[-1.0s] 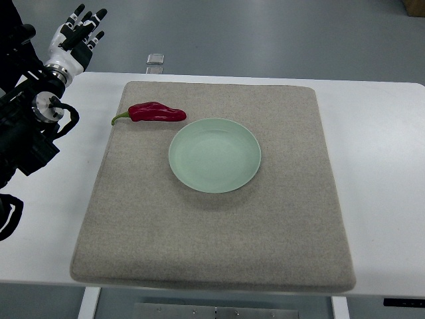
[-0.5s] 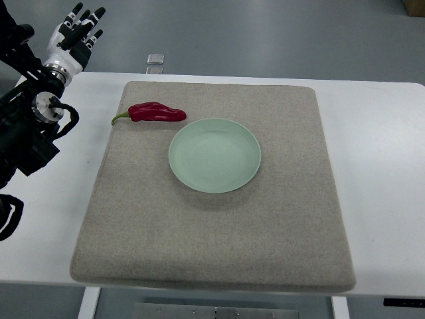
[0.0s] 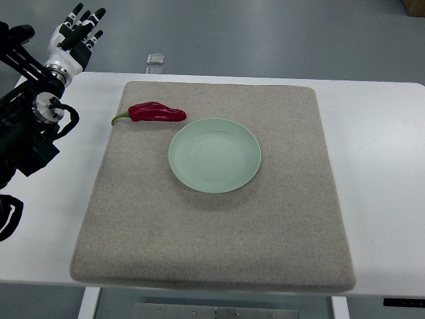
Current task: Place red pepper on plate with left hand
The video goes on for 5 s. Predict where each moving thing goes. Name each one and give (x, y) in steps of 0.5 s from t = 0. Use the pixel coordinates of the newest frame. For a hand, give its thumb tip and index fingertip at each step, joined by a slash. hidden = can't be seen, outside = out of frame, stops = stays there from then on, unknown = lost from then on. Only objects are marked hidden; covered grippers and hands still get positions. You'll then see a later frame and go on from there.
red pepper: (154, 113) (154, 113) (154, 113) (154, 113) (154, 113) (154, 113) (154, 113) (154, 113) (153, 116) (153, 118) (167, 119)
left robot hand: (104, 10)/(81, 5) (104, 10)/(81, 4) (122, 26)/(98, 10) (146, 63)/(134, 34) (172, 103)/(174, 62) (162, 114)/(173, 74) (152, 124)/(172, 87) (145, 132)/(171, 98) (148, 129)/(168, 103) (151, 126)/(166, 109) (167, 126)/(180, 113)

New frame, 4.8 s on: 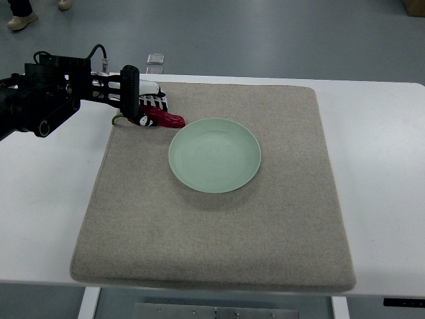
red pepper: (153, 117) (189, 123) (218, 129) (223, 137) (228, 145) stops
left robot hand: (154, 124)/(166, 110) (188, 131)/(201, 118) (214, 138)/(231, 124) (214, 147)/(239, 126) (214, 156)/(247, 129) (192, 127)/(223, 88) (168, 80)/(178, 31) (145, 27)/(120, 3) (137, 11)/(109, 0) (131, 3)/(108, 0) (129, 15)/(109, 9)

